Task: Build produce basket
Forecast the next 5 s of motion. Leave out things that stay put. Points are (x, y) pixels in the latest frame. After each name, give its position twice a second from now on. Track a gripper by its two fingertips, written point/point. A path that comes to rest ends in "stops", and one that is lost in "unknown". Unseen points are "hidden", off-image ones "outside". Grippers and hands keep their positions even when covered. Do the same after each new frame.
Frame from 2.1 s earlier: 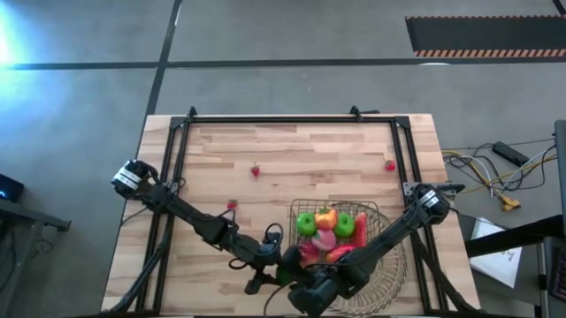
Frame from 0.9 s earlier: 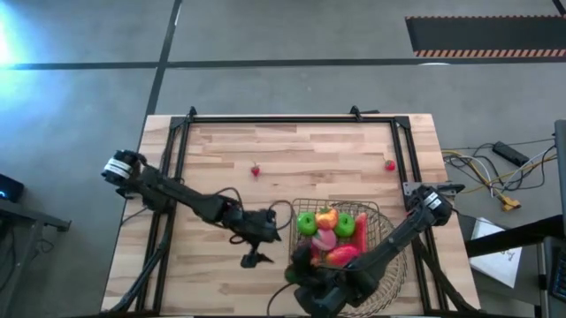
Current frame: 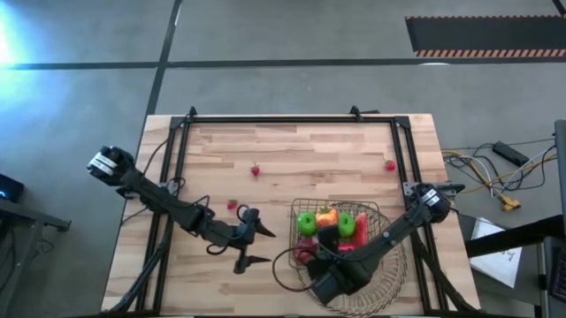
robot's right gripper: (326, 260)/(323, 248) (327, 260)/(323, 243) (326, 263)/(321, 246) (323, 252)/(322, 247) (321, 251)/(321, 251) (335, 230)/(335, 230) (374, 192)/(374, 192) (383, 173)/(387, 171) (379, 160)/(386, 155) (385, 159)/(388, 157) (383, 156)/(383, 156)

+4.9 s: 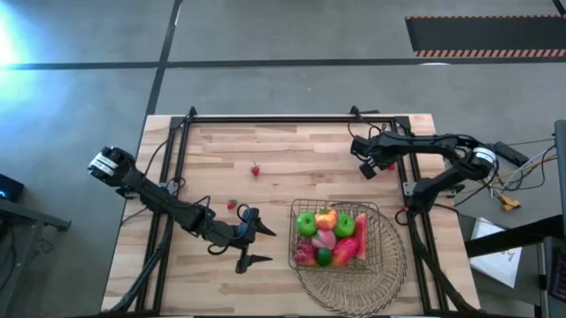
red strawberry: (390, 165) (367, 173) (351, 208) (353, 254) (358, 253) (358, 253) (358, 257) stops
robot's left gripper: (276, 236)/(273, 258) (276, 236)/(273, 258) (276, 236)/(273, 258) (276, 236)/(273, 258) (276, 236)/(273, 258) (276, 235)/(273, 257) (277, 235)/(274, 257) (277, 235)/(274, 257) (260, 220)/(261, 241) (222, 203)/(231, 218) (225, 201)/(235, 213)
robot's right gripper: (385, 157)/(385, 157) (368, 159)/(368, 159) (348, 208)/(348, 208) (354, 255)/(354, 255) (362, 251)/(362, 251) (359, 252)/(359, 252) (361, 253)/(361, 252) (361, 257)/(364, 251) (337, 269)/(338, 264) (320, 298)/(320, 295) (313, 316)/(313, 313)

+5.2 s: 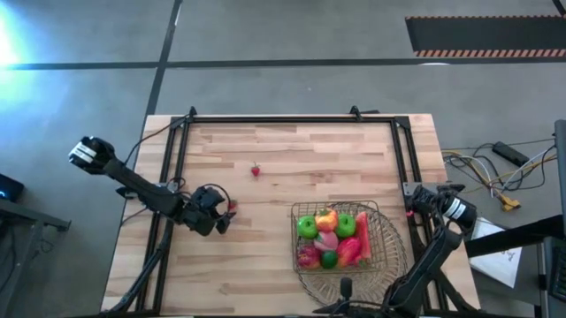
red strawberry: (232, 204) hidden hidden (256, 216) (256, 217) hidden hidden hidden hidden hidden hidden
robot's left gripper: (226, 200)/(236, 213) (229, 196)/(240, 208) (236, 203)/(241, 211) (255, 215)/(256, 220) (259, 212)/(261, 221) (263, 206)/(265, 217) (265, 211)/(266, 213) (264, 213)/(264, 213) (261, 214)/(261, 218) (259, 209)/(258, 217) (259, 212)/(259, 213)

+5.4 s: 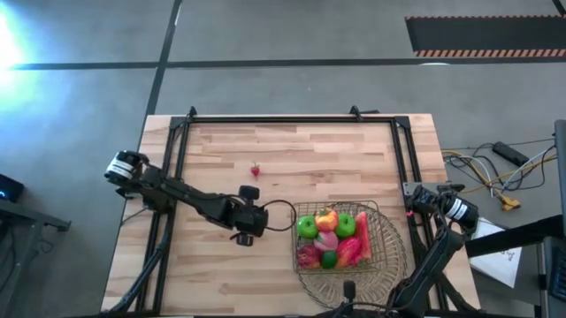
red strawberry: hidden (294, 233) (309, 232) (313, 232) (315, 233) hidden hidden hidden hidden hidden hidden
red strawberry: (256, 170) (256, 170) (256, 170) (256, 170) (256, 170) (256, 170) (256, 170) (256, 170) hidden hidden (265, 186)
robot's left gripper: (260, 214)/(260, 214) (292, 226)/(292, 226) (315, 228)/(315, 228) (316, 230)/(316, 230) (316, 228)/(315, 232) (302, 218)/(302, 223) (250, 178)/(252, 183) (243, 157)/(252, 164) (253, 161)/(262, 165) (261, 166)/(264, 168) (269, 174)/(269, 174)
robot's right gripper: outside/(317, 316) outside/(341, 316) (349, 316)/(350, 314) (348, 316)/(348, 315) (348, 316)/(348, 315) (348, 316)/(349, 315) (348, 316)/(348, 314) (342, 312)/(343, 309) stops

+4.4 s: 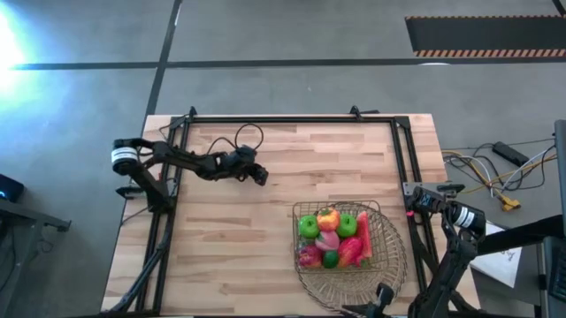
red strawberry: hidden (265, 186) (280, 206) (317, 228) (338, 234) (341, 233) (342, 235) stops
robot's left gripper: (260, 165)/(265, 168) (266, 171)/(266, 171) (281, 197)/(281, 197) (325, 227)/(325, 227) (348, 232)/(348, 232) (347, 228)/(347, 228) (346, 228)/(346, 230) (347, 224)/(346, 230) (296, 220)/(295, 226) (269, 243)/(269, 249) (276, 249)/(275, 254)
robot's right gripper: (341, 310)/(342, 308) (341, 311)/(342, 308) (340, 309)/(340, 306) (338, 307)/(339, 305) (346, 315)/(346, 313) (346, 315)/(346, 312) (346, 315)/(346, 312) (346, 316)/(347, 313) outside (325, 298)/(326, 295) (338, 282)/(338, 270)

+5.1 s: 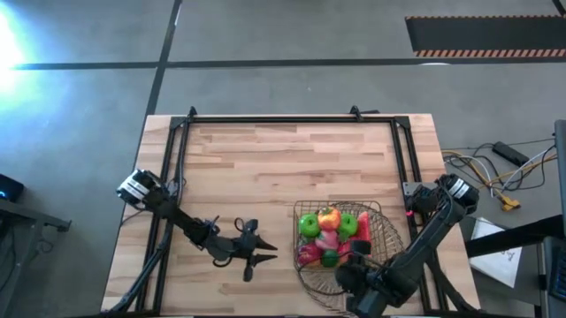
dark green avocado: (330, 259) (337, 255) (343, 262) (344, 274) (346, 285) (346, 285) (346, 285) (346, 280) (344, 264) (344, 255) (343, 256)
red strawberry: hidden hidden hidden hidden hidden hidden hidden (377, 286) (375, 271) (373, 263) hidden
red strawberry: (343, 238) (351, 236) (359, 244) (360, 255) (362, 265) (362, 265) (362, 265) (362, 259) (360, 245) (360, 238) (360, 239)
rectangular wire basket: (340, 237) (348, 233) (356, 241) (358, 253) (359, 264) (359, 264) (359, 264) (358, 259) (357, 244) (356, 235) (356, 237)
round wicker tray: (350, 260) (353, 254) (355, 259) (353, 266) (351, 273) (351, 273) (351, 273) (351, 269) (350, 257) (349, 251) (348, 252)
robot's right gripper: (341, 278)/(342, 267) (345, 267)/(345, 266) (360, 277)/(360, 277) (361, 295)/(361, 295) (357, 306)/(357, 302) outside/(349, 308) outside outside (342, 295)/(342, 295) (341, 283)/(341, 283) (344, 286)/(344, 286)

